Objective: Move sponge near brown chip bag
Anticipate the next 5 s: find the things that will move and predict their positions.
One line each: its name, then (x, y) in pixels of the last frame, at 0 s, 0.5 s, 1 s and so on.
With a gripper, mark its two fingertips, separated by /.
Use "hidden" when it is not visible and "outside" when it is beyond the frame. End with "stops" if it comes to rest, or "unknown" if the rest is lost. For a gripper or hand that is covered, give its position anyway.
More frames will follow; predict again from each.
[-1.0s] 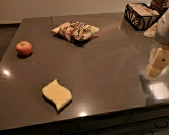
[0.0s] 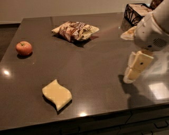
yellow sponge: (57, 94) (57, 94) (57, 94) (57, 94) (57, 94) (56, 89) (62, 76) (72, 61) (80, 51) (82, 50) (84, 48)
robot gripper: (127, 82)/(121, 37) (104, 93)/(97, 47) (84, 105)/(77, 60) (76, 113)/(68, 70) (70, 115)/(63, 77) (65, 101)/(63, 81) (69, 86)/(69, 73) (78, 70)/(78, 58) (84, 60)/(85, 50) (86, 58)/(86, 48) (88, 56)/(88, 46)

